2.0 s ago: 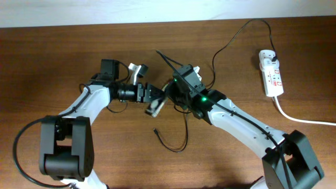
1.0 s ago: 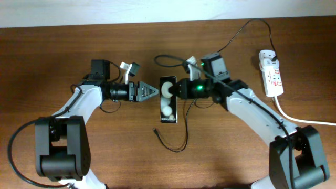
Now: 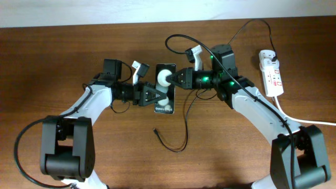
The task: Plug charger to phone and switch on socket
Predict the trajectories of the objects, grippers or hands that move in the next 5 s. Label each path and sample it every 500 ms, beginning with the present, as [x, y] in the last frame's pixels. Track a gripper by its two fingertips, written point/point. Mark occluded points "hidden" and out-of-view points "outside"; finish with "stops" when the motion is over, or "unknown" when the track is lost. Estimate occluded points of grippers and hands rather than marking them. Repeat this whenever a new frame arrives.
black smartphone: [165, 89] [158, 92] [150, 95] [146, 100] [142, 104] [141, 104] [142, 104] [143, 103] [143, 103] [142, 101] [138, 100]
robot's left gripper: [167, 92]/[166, 96] [165, 93]/[165, 94] [152, 97]/[152, 97] [152, 97]/[153, 97] [142, 110]/[142, 110] [139, 105]/[144, 105] [139, 104]/[146, 104] [141, 101]/[146, 101] [139, 100]/[145, 100] [139, 99]/[142, 99] [137, 99]/[138, 99]
robot's right gripper: [168, 79]/[168, 79] [162, 81]/[164, 81] [185, 93]/[202, 102] [200, 111]/[222, 117] stops

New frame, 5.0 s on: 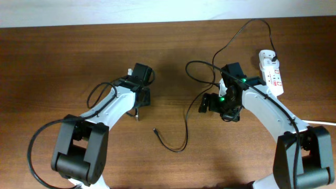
black smartphone: [138, 100] [142, 100] [140, 78] [140, 96] [140, 104] [140, 107] [139, 107] [141, 107] [134, 92] [119, 91] [118, 92]
robot's left gripper: [137, 99]/[138, 99] [143, 100]/[143, 100] [144, 78]/[145, 78] [143, 97]/[143, 97] [142, 106]/[143, 106] [138, 108]/[145, 109] [136, 104]/[140, 104] [143, 105]/[143, 105] [139, 83]/[139, 83] [119, 88]/[119, 88] [119, 88]/[119, 88]
robot's right gripper: [200, 110]/[222, 117] [200, 110]/[222, 117] [200, 110]/[222, 117] [200, 110]/[222, 117] [200, 108]/[221, 115] [200, 108]/[221, 115] [200, 108]/[221, 115] [200, 108]/[221, 115] [196, 106]/[215, 111] [152, 134]/[167, 125] [159, 137]/[161, 135]

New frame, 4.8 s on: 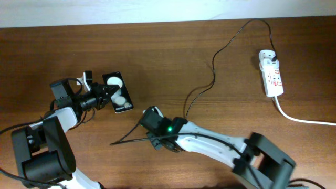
black smartphone: [118, 92] [118, 92] [118, 92] [118, 92] [118, 92] [119, 91] [120, 90] [120, 89] [120, 89] [122, 88] [125, 87]
black charger cable: [214, 80] [215, 81] [215, 81] [215, 81] [215, 81] [215, 82] [212, 81] [208, 80] stops
robot's left gripper: [119, 88]/[119, 88] [119, 88]/[119, 88] [119, 88]/[119, 88] [119, 88]/[119, 88] [119, 87]/[119, 87] [121, 86]/[121, 86] [121, 86]/[121, 85] [121, 84]/[121, 84] [121, 84]/[121, 84] [126, 82]/[126, 82] [128, 82]/[128, 82]
robot's right gripper: [153, 138]/[163, 130] [170, 132]/[172, 131] [165, 149]/[174, 143] [164, 146]/[170, 142] [163, 145]/[167, 142] [165, 143]/[165, 143] [151, 136]/[152, 136] [130, 126]/[130, 126] [132, 122]/[132, 122] [136, 121]/[136, 121] [134, 118]/[134, 118]

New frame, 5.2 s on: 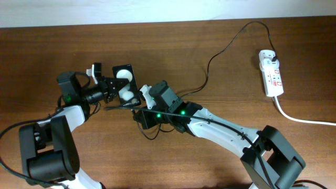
black smartphone: [127, 86] [126, 86] [126, 86] [126, 86] [126, 86] [125, 85] [125, 82] [125, 80] [126, 81] [130, 84] [139, 89]
robot's left gripper: [128, 82]/[128, 82] [128, 81]/[128, 81] [128, 81]/[128, 81] [128, 81]/[128, 81] [128, 81]/[128, 81] [127, 80]/[127, 80] [129, 78]/[129, 78] [128, 76]/[128, 76] [127, 75]/[127, 75] [132, 80]/[132, 79] [140, 83]/[140, 83]
robot's right gripper: [135, 118]/[135, 117] [135, 116]/[135, 116] [133, 117]/[133, 117] [133, 117]/[133, 116] [134, 115]/[134, 115] [134, 113]/[134, 113] [134, 110]/[134, 110] [133, 108]/[133, 108] [132, 107]/[132, 107] [137, 95]/[153, 94] [156, 100]/[175, 99]

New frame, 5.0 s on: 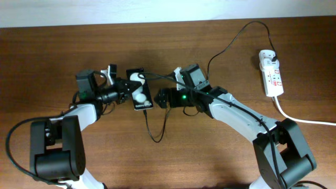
black smartphone: [140, 89] [139, 95] [145, 98] [147, 97] [146, 98] [148, 99] stops
black charger cable: [208, 79] [213, 81] [219, 83] stops
robot's left gripper: [141, 84]/[141, 84] [138, 89]/[138, 89] [147, 90]/[148, 90] [146, 92]/[150, 91] [142, 93]/[152, 90] [139, 94]/[155, 90] [138, 94]/[153, 90] [129, 94]/[149, 87] stops
robot's right gripper: [155, 99]/[174, 97] [165, 103]/[185, 104] [171, 101]/[192, 101] [203, 107]/[227, 111] [202, 108]/[226, 112] [202, 108]/[225, 113] [202, 108]/[226, 113] [202, 108]/[226, 113] [200, 107]/[223, 112] [240, 64]/[267, 76] [288, 70]/[310, 88]

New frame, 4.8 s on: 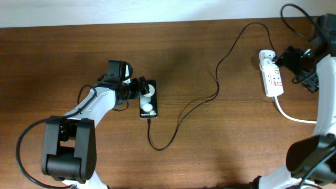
robot's right gripper: [281, 67]/[304, 85] [282, 71]/[301, 88] [279, 74]/[295, 91] [279, 71]/[294, 89] [278, 73]/[292, 91] [277, 73]/[292, 90] [277, 73]/[292, 90] [266, 75]/[283, 92] [264, 81]/[285, 92] [272, 73]/[294, 83] [272, 73]/[294, 83]

